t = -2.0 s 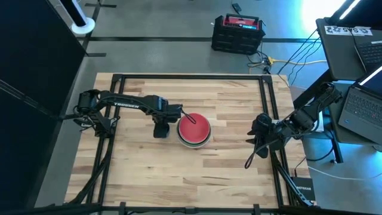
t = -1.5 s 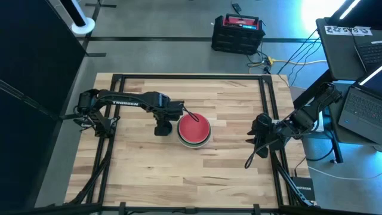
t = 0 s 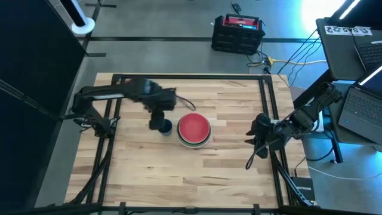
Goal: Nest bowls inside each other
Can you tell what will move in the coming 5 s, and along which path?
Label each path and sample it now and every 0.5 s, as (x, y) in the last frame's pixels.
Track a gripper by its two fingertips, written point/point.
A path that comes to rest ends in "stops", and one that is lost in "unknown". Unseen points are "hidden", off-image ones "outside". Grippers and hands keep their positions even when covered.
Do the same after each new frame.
robot's left gripper: (162, 111)/(162, 115) (138, 131)/(138, 131) (132, 125)/(132, 125) (135, 120)/(135, 120) (147, 131)/(147, 131) (146, 130)/(146, 130) (145, 129)/(145, 129) (145, 129)/(145, 129) (145, 129)/(145, 129) (135, 143)/(135, 143) (137, 150)/(137, 150)
robot's right gripper: (245, 142)/(246, 136) (232, 139)/(232, 138) (233, 111)/(233, 111) (247, 107)/(247, 107) (243, 112)/(243, 112) (239, 115)/(239, 115) (236, 125)/(236, 125) (236, 128)/(236, 128) stops

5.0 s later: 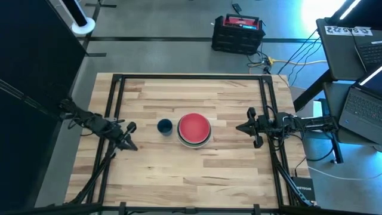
robot's left gripper: (137, 150)/(137, 150) (147, 126)/(147, 126) (148, 121)/(148, 121) stops

